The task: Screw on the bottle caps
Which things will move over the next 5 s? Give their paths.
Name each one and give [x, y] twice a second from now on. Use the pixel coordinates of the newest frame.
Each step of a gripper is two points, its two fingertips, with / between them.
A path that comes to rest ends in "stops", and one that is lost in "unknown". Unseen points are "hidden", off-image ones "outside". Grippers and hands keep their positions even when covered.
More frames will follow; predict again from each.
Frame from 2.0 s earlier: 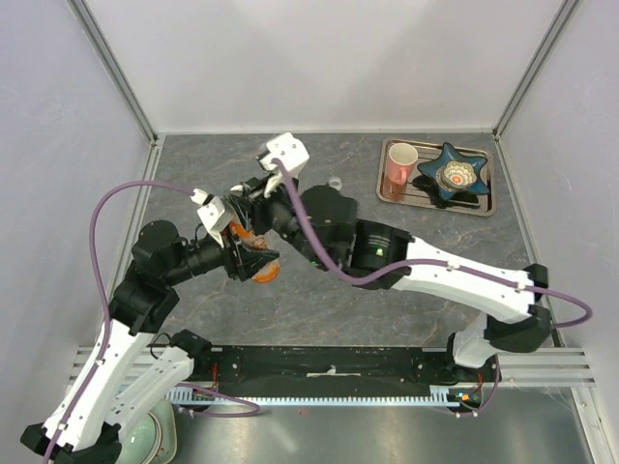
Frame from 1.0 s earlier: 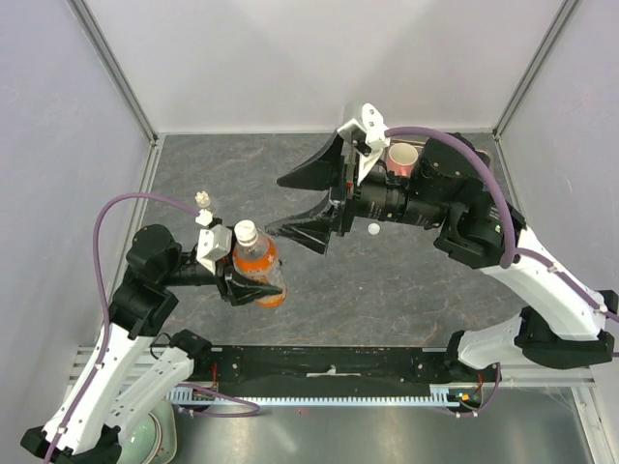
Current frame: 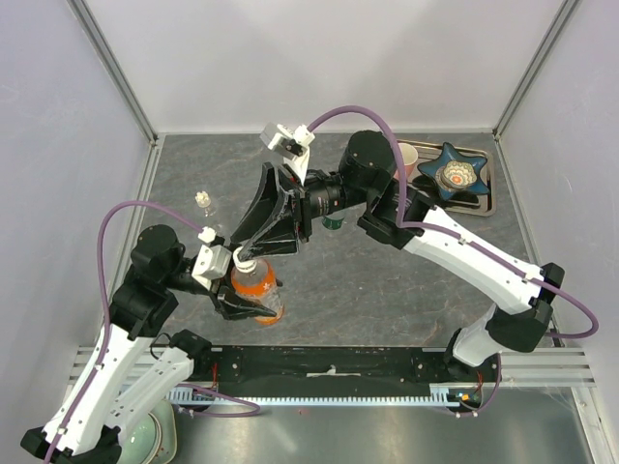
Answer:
orange-labelled plastic bottle: [256, 287] [257, 285] [258, 282] [257, 279] [259, 278] [259, 277] [258, 277] [258, 275] [258, 272] [254, 259] [253, 259]
white bottle cap: [244, 256] [245, 253] [246, 250] [239, 248] [244, 244] [246, 244] [247, 243] [246, 240] [247, 236] [248, 220] hidden
robot's left gripper: [282, 286]/[276, 312] [282, 283]/[277, 309] [282, 279]/[278, 304] [282, 276]/[279, 301] [281, 275]/[280, 299] [281, 276]/[280, 300] [281, 276]/[279, 301] [281, 272]/[280, 296] [280, 270]/[280, 293] [269, 254]/[276, 276] [265, 253]/[274, 271]
robot's right gripper: [239, 255]/[232, 239] [242, 259]/[236, 248] [241, 256]/[237, 245] [231, 258]/[229, 243] [238, 254]/[237, 240] [242, 252]/[241, 237] [241, 253]/[239, 239] [240, 249]/[239, 235] [240, 247]/[239, 233] [238, 229]/[242, 217] [244, 220]/[253, 211]

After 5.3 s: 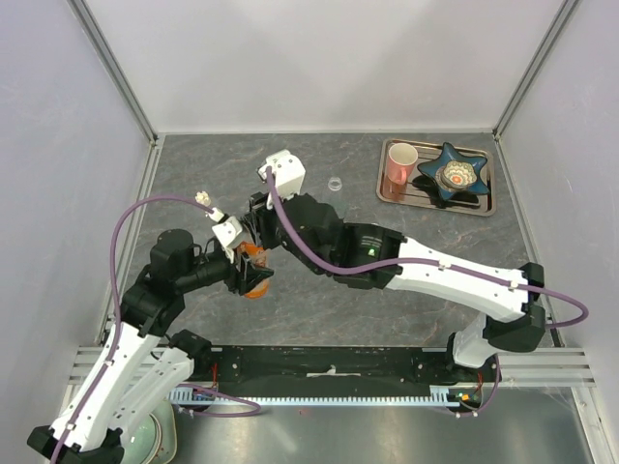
orange-labelled plastic bottle: [252, 259] [253, 252] [255, 255] [255, 268] [255, 282] [255, 282] [255, 282] [256, 278] [256, 270] [255, 260] [250, 250]
white bottle cap: hidden hidden [244, 223] [241, 242] [240, 256] [239, 255] [238, 253] [239, 247] [241, 237] [243, 223] [238, 210]
robot's left gripper: [261, 254]/[273, 270] [265, 247]/[276, 264] [267, 237]/[277, 257] [279, 266]/[280, 291] [281, 279]/[278, 305] [281, 278]/[278, 304] [280, 278]/[278, 304] [279, 273]/[278, 298] [279, 268]/[279, 292] [274, 256]/[279, 278] [264, 244]/[274, 262]
robot's right gripper: [246, 218]/[257, 212] [240, 217]/[259, 208] [244, 246]/[269, 220] [268, 245]/[270, 209] [247, 271]/[235, 243] [241, 269]/[230, 248] [235, 263]/[230, 251] [236, 256]/[231, 244] [239, 247]/[236, 235] [237, 235]/[237, 222] [231, 218]/[237, 208]

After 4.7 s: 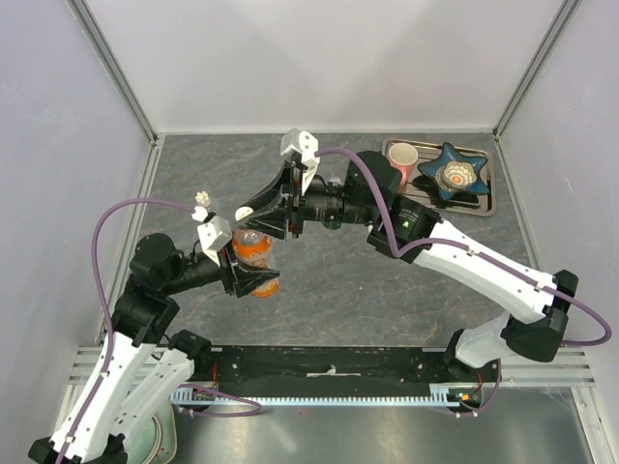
orange-labelled plastic bottle: [254, 255] [247, 246] [245, 249] [230, 225] [247, 266] [249, 293] [250, 294] [250, 293] [250, 292] [252, 278] [253, 271]
white bottle cap: [245, 215] [231, 205] hidden [216, 204] [229, 241] [229, 265] [230, 265] [229, 263] [230, 262] [234, 243] [236, 231]
robot's left gripper: [270, 250]/[277, 270] [258, 240]/[270, 256] [254, 243]/[267, 258] [250, 221]/[264, 239] [276, 274]/[274, 300] [276, 292]/[269, 318] [276, 292]/[269, 318] [276, 292]/[269, 318] [276, 290]/[271, 316] [276, 275]/[275, 299] [276, 270]/[276, 292]
robot's right gripper: [238, 225]/[241, 213] [222, 213]/[231, 204] [230, 212]/[243, 206] [239, 254]/[269, 226] [265, 250]/[271, 205] [239, 281]/[227, 243] [236, 282]/[220, 250] [226, 273]/[218, 257] [227, 272]/[221, 260] [230, 252]/[226, 238] [230, 238]/[229, 225]

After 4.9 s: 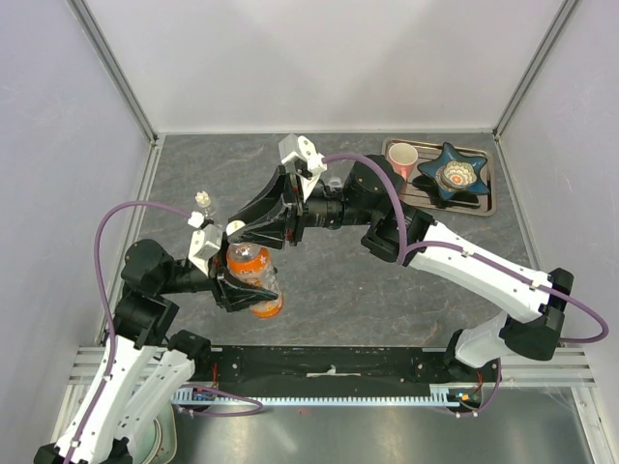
orange-labelled plastic bottle: [253, 271] [251, 274] [251, 274] [250, 272] [249, 271] [248, 270] [248, 268] [249, 271] [249, 273] [249, 274] [248, 286]
white bottle cap: [236, 229] [239, 241] [241, 248] [240, 242] [240, 235] [244, 234] [248, 229] [248, 231] [246, 238] [242, 249] [239, 264]
robot's left gripper: [276, 270]/[276, 292] [271, 269]/[274, 293] [269, 265]/[272, 289] [266, 264]/[271, 286] [264, 264]/[271, 285] [261, 263]/[270, 281] [257, 261]/[267, 278] [264, 266]/[271, 284] [268, 265]/[273, 286] [270, 267]/[273, 291] [273, 291]/[267, 318]
robot's right gripper: [230, 238]/[229, 225] [234, 252]/[232, 239] [235, 259]/[235, 246] [238, 251]/[240, 238] [232, 245]/[236, 234] [238, 242]/[244, 233] [245, 234]/[255, 227] [239, 238]/[254, 228] [237, 260]/[257, 239] [254, 284]/[268, 251] [262, 284]/[256, 240]

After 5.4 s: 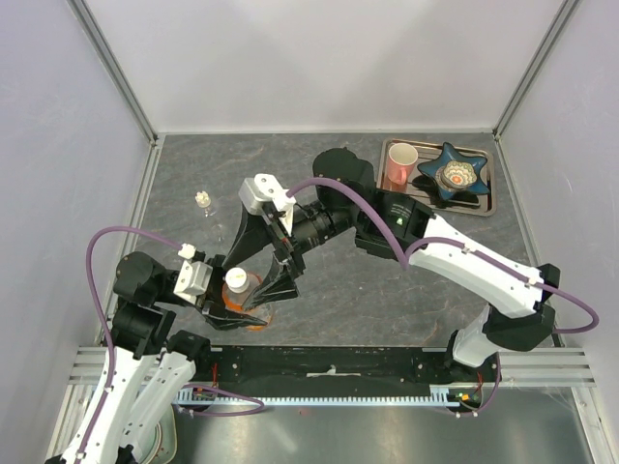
orange-labelled plastic bottle: [247, 298] [247, 298] [247, 298] [248, 297] [248, 294] [249, 289] [249, 276] [246, 259] [242, 250] [239, 246] [237, 245]
white bottle cap: [236, 277] [236, 277] [235, 275] [235, 273] [236, 266] [240, 260] [239, 244] [237, 225] [234, 214] [230, 212] [224, 214]
robot's left gripper: [273, 294]/[266, 321] [273, 294]/[266, 321] [272, 293]/[267, 320] [272, 292]/[267, 319] [273, 288]/[268, 315] [273, 285]/[269, 310] [272, 272]/[272, 297] [263, 253]/[271, 274] [255, 240]/[266, 259] [249, 241]/[263, 256] [243, 234]/[258, 247]
robot's right gripper: [243, 305]/[225, 268] [240, 299]/[221, 268] [234, 294]/[220, 271] [230, 289]/[221, 273] [228, 282]/[220, 269] [234, 272]/[229, 258] [232, 261]/[227, 247] [230, 237]/[229, 223] [221, 220]/[228, 209] [219, 217]/[231, 211] [214, 222]/[233, 214]

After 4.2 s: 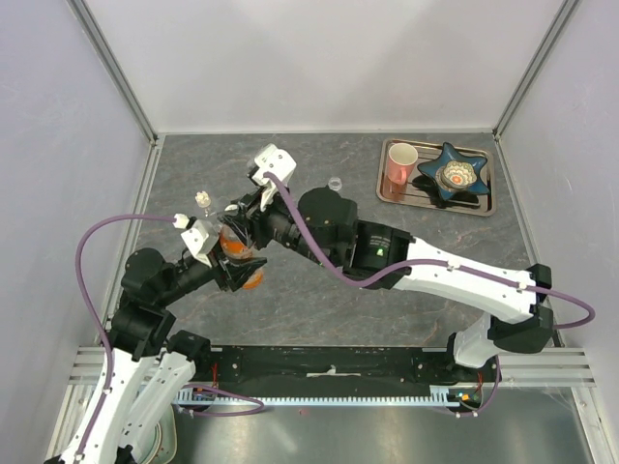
orange-labelled plastic bottle: [241, 247] [239, 246] [236, 245] [242, 257] [251, 289] [249, 298] [249, 298] [249, 297] [249, 291] [249, 267] [241, 262]
white bottle cap: [233, 211] [228, 213] [223, 215] [227, 232] [237, 265] [234, 275] [233, 274] [234, 272] [235, 265] [238, 237] hidden
robot's left gripper: [252, 239]/[265, 256] [247, 241]/[261, 255] [241, 229]/[257, 244] [259, 244]/[270, 264] [275, 288]/[271, 314] [274, 294]/[269, 320] [274, 296]/[268, 321] [274, 295]/[269, 321] [275, 291]/[270, 317] [266, 257]/[273, 276] [248, 251]/[262, 263]
robot's right gripper: [221, 217]/[231, 207] [219, 216]/[233, 210] [211, 226]/[239, 212] [223, 246]/[240, 212] [242, 283]/[233, 251] [228, 293]/[216, 268] [224, 285]/[215, 268] [231, 288]/[222, 269] [230, 281]/[224, 268] [231, 237]/[234, 224] [228, 213]/[240, 207]

